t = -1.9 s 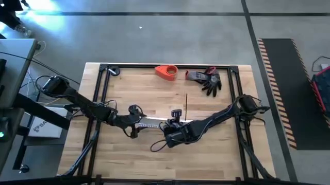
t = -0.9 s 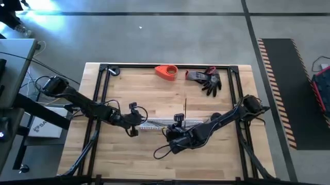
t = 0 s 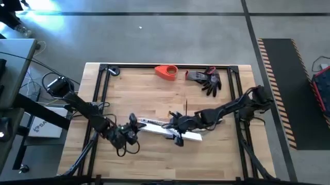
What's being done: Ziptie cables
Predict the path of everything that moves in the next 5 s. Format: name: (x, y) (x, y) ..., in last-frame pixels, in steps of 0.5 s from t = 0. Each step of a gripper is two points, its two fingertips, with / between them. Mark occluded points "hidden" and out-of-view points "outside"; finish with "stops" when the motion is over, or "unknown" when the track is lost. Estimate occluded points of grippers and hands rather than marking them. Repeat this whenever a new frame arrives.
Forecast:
white slotted cable duct: (170, 127) (170, 128) (170, 129) (170, 129) (170, 129) (170, 129) (164, 126) (153, 115) (149, 111) stops
white duct cover strip: (170, 131) (169, 128) (169, 125) (170, 125) (174, 118) (186, 104) (194, 105) (198, 117) (204, 123) (212, 125) (213, 127)
bundle of thin wires: (174, 126) (174, 128) (174, 129) (174, 129) (174, 129) (174, 129) (170, 127) (159, 118) (154, 113) stops
black zip tie: (186, 113) (186, 114) (187, 114) (187, 117) (187, 119) (189, 120) (181, 118) (164, 109) (159, 99) stops
left gripper: (146, 124)/(143, 126) (146, 122)/(144, 124) (146, 121)/(144, 123) (147, 121)/(145, 123) (147, 120)/(147, 123) (151, 122)/(150, 127) (149, 119)/(148, 124) (141, 108)/(138, 114) (140, 105)/(137, 111) (166, 108)/(162, 118) (171, 114)/(167, 122)
right gripper: (166, 126)/(167, 134) (168, 123)/(168, 133) (169, 120)/(168, 132) (172, 120)/(171, 131) (177, 114)/(175, 123) (193, 104)/(190, 111) (201, 105)/(197, 112) (202, 114)/(198, 122) (205, 119)/(202, 127) (211, 121)/(208, 129) (212, 123)/(209, 131)

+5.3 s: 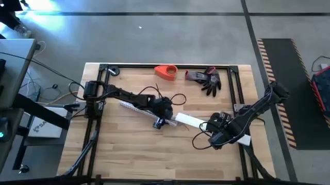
white duct cover strip: (212, 128) (211, 136) (212, 138) (211, 140) (209, 141) (208, 141) (206, 144) (206, 145) (204, 147) stops
left gripper: (171, 117)/(167, 124) (169, 120)/(166, 126) (167, 121)/(164, 127) (173, 125)/(170, 131) (173, 126)/(170, 132) (173, 127)/(170, 132) (173, 127)/(170, 133) (173, 127)/(170, 133) (176, 127)/(171, 135) (179, 129)/(173, 139) (180, 131)/(173, 141)
right gripper: (212, 124)/(209, 132) (209, 131)/(206, 139) (211, 134)/(207, 141) (211, 135)/(207, 143) (210, 137)/(207, 144) (210, 138)/(206, 145) (207, 140)/(203, 147) (204, 140)/(201, 147) (204, 140)/(200, 148) (204, 140)/(200, 149) (199, 139)/(195, 147)

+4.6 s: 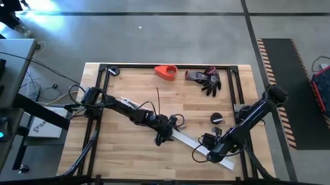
white duct cover strip: (203, 149) (203, 149) (204, 145) (204, 142) (202, 146) (197, 154) (196, 154) (197, 151) (202, 147) (209, 142) (210, 141)
left gripper: (180, 131)/(173, 140) (180, 132)/(173, 141) (184, 127)/(179, 136) (180, 127)/(177, 137) (177, 128)/(175, 137) (174, 131)/(172, 136) (173, 131)/(171, 134) (173, 129)/(171, 133) (174, 127)/(171, 132) (173, 124)/(169, 129) (171, 123)/(168, 129)
right gripper: (204, 140)/(200, 149) (197, 139)/(193, 147) (197, 138)/(194, 146) (198, 136)/(195, 143) (199, 138)/(195, 145) (198, 142)/(194, 149) (197, 145)/(193, 151) (198, 145)/(194, 152) (203, 142)/(199, 149) (207, 136)/(203, 144) (207, 135)/(204, 143)

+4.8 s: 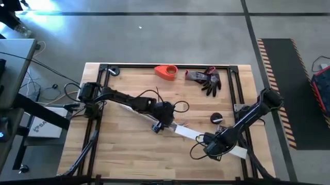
white duct cover strip: (210, 141) (208, 140) (207, 139) (206, 141) (205, 143) (204, 145) (202, 145) (203, 145) (202, 144) (202, 143) (204, 142)
left gripper: (171, 123)/(168, 128) (171, 124)/(168, 130) (171, 125)/(168, 131) (170, 126)/(167, 132) (169, 126)/(166, 134) stops
right gripper: (208, 136)/(204, 144) (206, 134)/(202, 142) (205, 133)/(201, 141) (204, 136)/(200, 143) (203, 138)/(199, 145) (202, 139)/(198, 146) (201, 140)/(197, 147) (201, 139)/(198, 146) stops

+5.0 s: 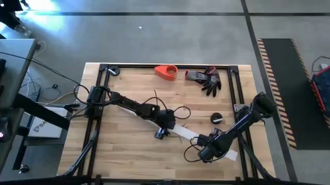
white duct cover strip: (204, 142) (203, 143) (202, 143) (202, 143) (201, 142) (200, 141) (200, 140) (201, 139) (200, 138) (197, 138) (196, 138)
black zip tie: (157, 106) (158, 107) (158, 107) (157, 107) (154, 106) (152, 106) (152, 106) (153, 106) (153, 107) (151, 107) (150, 106)
right gripper: (202, 137)/(198, 144) (201, 137)/(197, 145) (200, 138)/(196, 145) (199, 137)/(196, 145) (198, 136)/(195, 144) (197, 135)/(194, 143) (197, 134)/(195, 142) (197, 133)/(195, 141) (196, 133)/(193, 141) (194, 133)/(191, 141) (193, 132)/(189, 141)

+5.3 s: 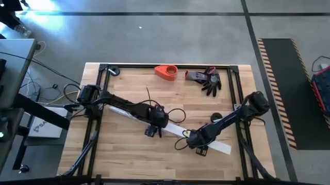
white slotted cable duct: (139, 116) (138, 117) (140, 118) (141, 120) (142, 121) (141, 122) (134, 121) (130, 121) stops
white duct cover strip: (196, 138) (198, 138) (200, 138) (197, 139) (195, 140) (194, 141) (189, 144) (185, 146) stops
bundle of thin wires: (145, 119) (144, 120) (146, 121) (147, 122) (148, 123) (147, 124) (141, 125) (136, 125) stops
black zip tie: (150, 104) (150, 106) (150, 108) (152, 110) (153, 111) (151, 111) (146, 111) (142, 112) stops
left gripper: (162, 127)/(160, 137) (161, 127)/(159, 138) (162, 128)/(159, 139) (162, 131)/(160, 142) (163, 131)/(160, 142) (163, 129)/(161, 138) (159, 126)/(157, 134) (156, 126)/(154, 134) (154, 129)/(151, 137) (153, 129)/(151, 137) (151, 129)/(148, 135)
right gripper: (193, 132)/(190, 140) (194, 133)/(191, 141) (196, 133)/(193, 141) (193, 133)/(191, 142) (192, 134)/(189, 143) (191, 135)/(188, 144) (185, 137)/(183, 146) (182, 138)/(180, 147) (184, 136)/(181, 146) (189, 134)/(186, 143) (194, 134)/(192, 143)

